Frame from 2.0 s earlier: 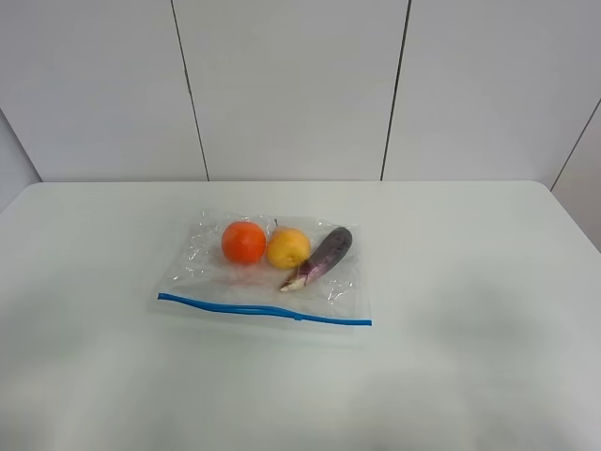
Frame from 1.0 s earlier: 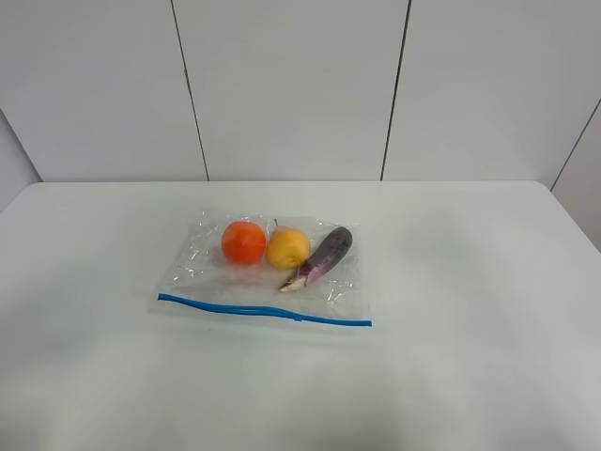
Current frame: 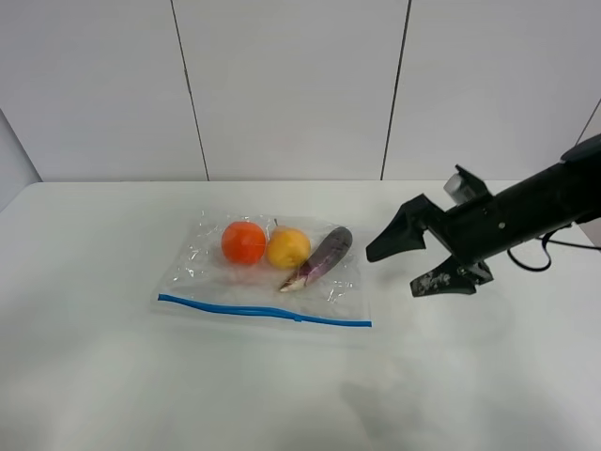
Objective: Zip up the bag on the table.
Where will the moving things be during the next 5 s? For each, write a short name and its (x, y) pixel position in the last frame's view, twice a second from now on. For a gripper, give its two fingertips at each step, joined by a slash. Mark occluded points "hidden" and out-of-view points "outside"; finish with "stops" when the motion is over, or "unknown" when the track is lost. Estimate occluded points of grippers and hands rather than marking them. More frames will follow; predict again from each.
clear zip bag with blue zipper holding produce: (269, 268) (269, 268) (269, 268) (269, 268) (269, 268) (269, 269) (264, 252) (258, 239) stops
right gripper: (368, 256)/(412, 289) (359, 298)/(400, 330) (349, 306)/(383, 330) (338, 314)/(364, 330) (341, 319)/(355, 328) (344, 322)/(348, 327) (326, 285)/(329, 290) (318, 254)/(321, 260) stops

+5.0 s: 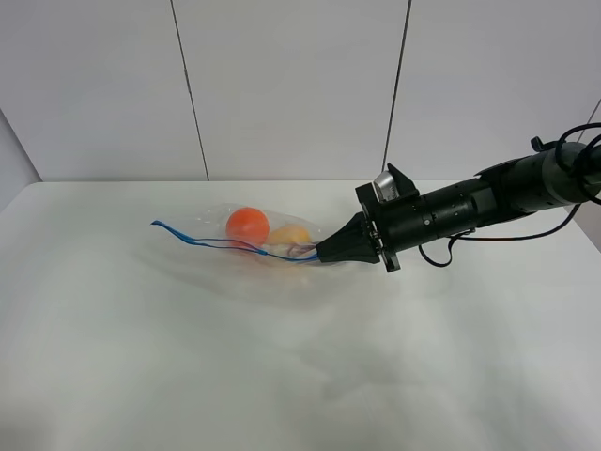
left gripper: outside (75, 73)/(99, 163) (140, 108)/(151, 196) (218, 163)/(215, 246) (256, 199)/(250, 274) (279, 225)/(270, 277) (275, 241)/(270, 265) (267, 250)/(267, 256) stops

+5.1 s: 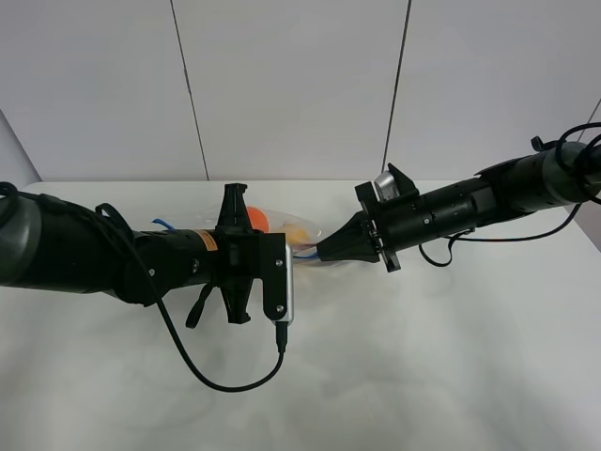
left gripper: (265, 250)/(265, 254) (255, 245)/(255, 249) (208, 223)/(208, 226) (167, 214)/(167, 218) (157, 213)/(157, 217) (149, 211)/(149, 215) (140, 205)/(138, 211) (126, 196)/(122, 205) (124, 191)/(101, 199) (111, 205)/(44, 213) (97, 206)/(23, 210)

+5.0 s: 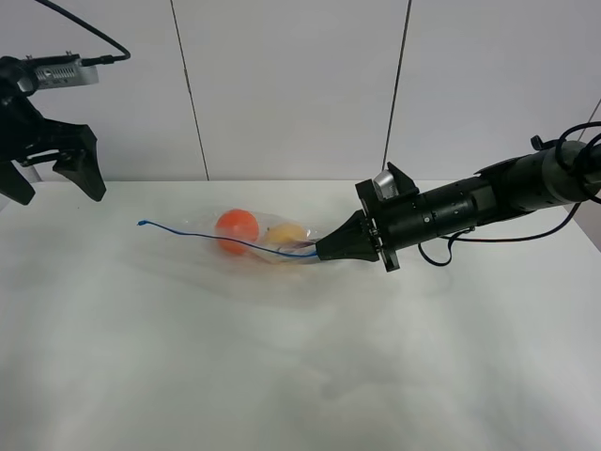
clear zip bag with blue zipper holding produce: (250, 238) (250, 238) (250, 238) (250, 238) (250, 238) (250, 238) (250, 247) (252, 280) stops
left gripper: (99, 200)/(25, 204) (74, 278)/(1, 283) (8, 423)/(0, 432) outside outside outside outside outside outside outside outside
right gripper: (316, 249)/(319, 255) (316, 249)/(319, 255) (316, 249)/(319, 255) (316, 249)/(319, 255) (316, 249)/(319, 255) (316, 249)/(319, 255) (315, 245)/(345, 273) (408, 221)/(466, 219) (475, 200)/(542, 202) (521, 250)/(589, 256) (575, 348)/(599, 357)

